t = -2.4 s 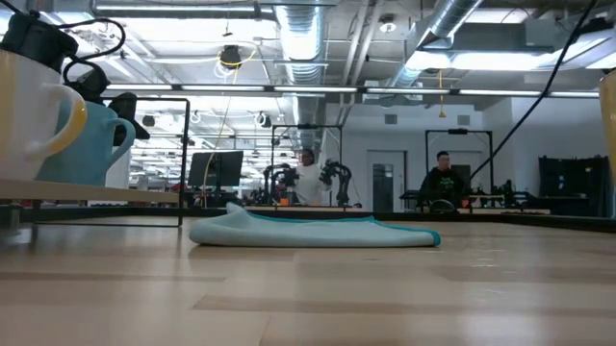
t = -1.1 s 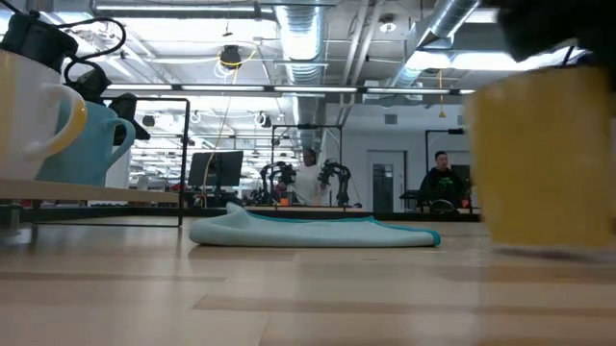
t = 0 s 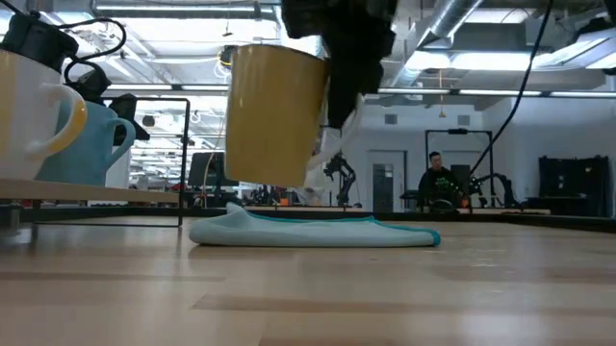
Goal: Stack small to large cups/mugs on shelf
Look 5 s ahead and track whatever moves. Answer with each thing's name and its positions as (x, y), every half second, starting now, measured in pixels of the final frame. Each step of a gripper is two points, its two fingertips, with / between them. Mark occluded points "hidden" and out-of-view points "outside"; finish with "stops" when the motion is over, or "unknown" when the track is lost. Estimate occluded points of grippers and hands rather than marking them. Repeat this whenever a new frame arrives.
yellow mug with white handle: (279, 117) (211, 91) (169, 68) (114, 37) (63, 14) (34, 43) (31, 57) (27, 66) (21, 75) (16, 80) (13, 76)
robot's right gripper: (332, 121)/(333, 126) (266, 98)/(269, 103) (232, 73)/(237, 80) (185, 35)/(193, 46) outside outside/(76, 13) (64, 7)/(82, 28) (59, 19)/(78, 38) (22, 33)/(47, 56) (4, 18)/(40, 51) outside/(9, 25)

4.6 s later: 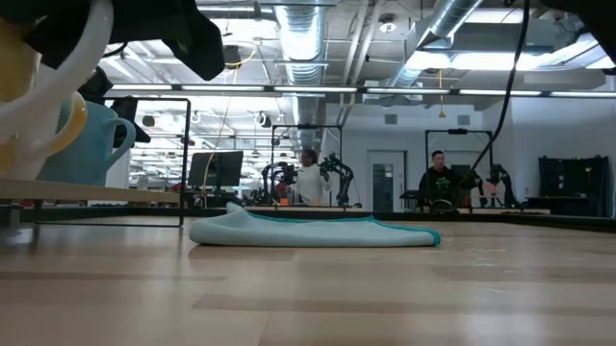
yellow mug with white handle: (15, 79) (13, 75) (13, 68) (13, 57) (12, 54) (12, 54) (13, 56) (13, 51) (10, 37) (10, 35) (12, 40)
robot's right gripper: outside/(36, 48) outside/(7, 23) outside/(3, 22) outside outside outside outside outside outside/(3, 22) outside/(70, 78) (34, 26)/(95, 100)

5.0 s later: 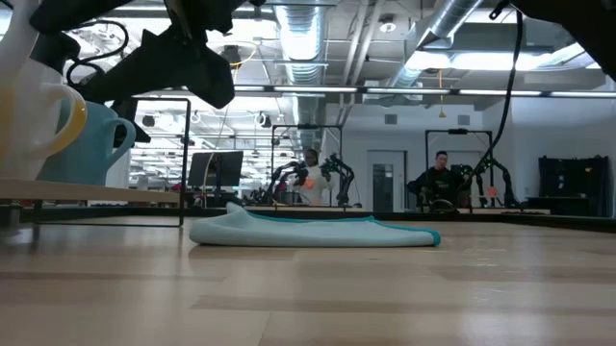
yellow mug with white handle: (12, 40) (10, 37) (8, 33) (6, 30) (5, 26) (3, 20) hidden hidden hidden hidden hidden
robot's right gripper: (34, 26)/(95, 100) outside/(33, 49) (19, 19)/(89, 96) (15, 18)/(85, 93) (13, 16)/(83, 92) outside/(36, 52) (13, 17)/(82, 90) outside/(42, 55) outside/(67, 78) outside/(46, 79) outside/(30, 91)

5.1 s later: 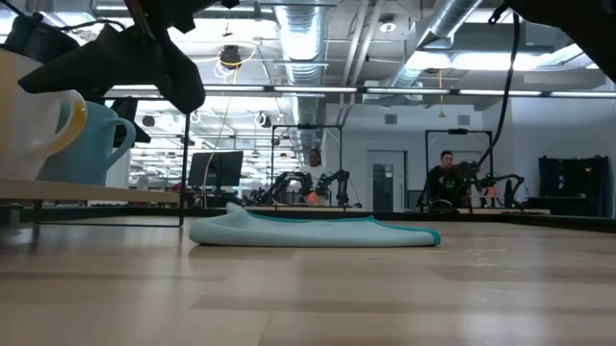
robot's left gripper: (133, 151)/(148, 146) (133, 151)/(148, 146) (133, 151)/(148, 146) (133, 151)/(148, 146) (133, 151)/(148, 146) (133, 151)/(148, 146) (146, 132)/(158, 123) (131, 53)/(143, 45) (122, 47)/(134, 38) (119, 51)/(132, 43) (126, 66)/(140, 58)
robot's right gripper: outside/(27, 89) outside outside outside (17, 75)/(86, 137) (183, 63)/(204, 84) outside outside outside outside outside

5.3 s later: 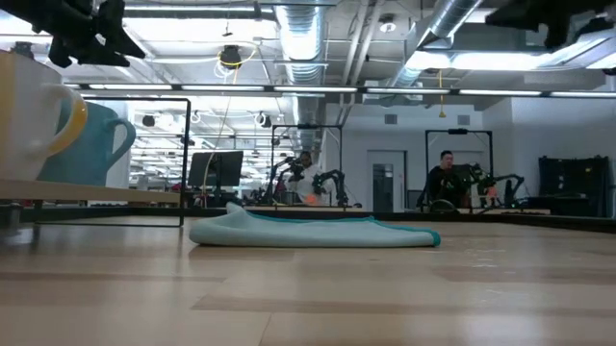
robot's left gripper: (125, 70)/(139, 62) (131, 87)/(145, 78) (124, 115)/(138, 107) (117, 137)/(134, 131) (123, 136)/(139, 131) (127, 137)/(142, 131) (129, 137)/(144, 131) (134, 136)/(138, 134) (132, 136)/(134, 136) (133, 143)/(134, 142) (136, 130)/(137, 129)
robot's right gripper: (484, 21)/(484, 21) (489, 51)/(489, 51) (489, 57)/(490, 57) (489, 58)/(490, 59) (487, 74)/(487, 75) (475, 95)/(475, 95) (471, 104)/(471, 104) stops

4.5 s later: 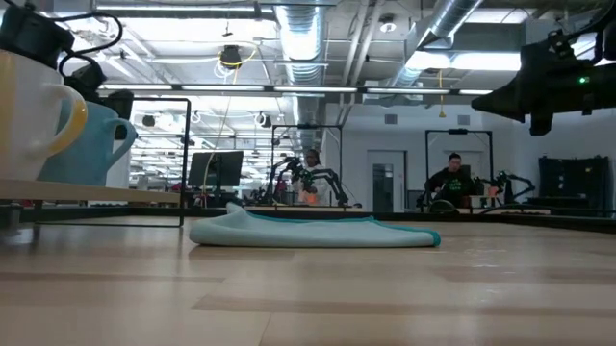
robot's left gripper: (133, 143)/(134, 142) (136, 130)/(137, 129) (134, 133)/(136, 132) stops

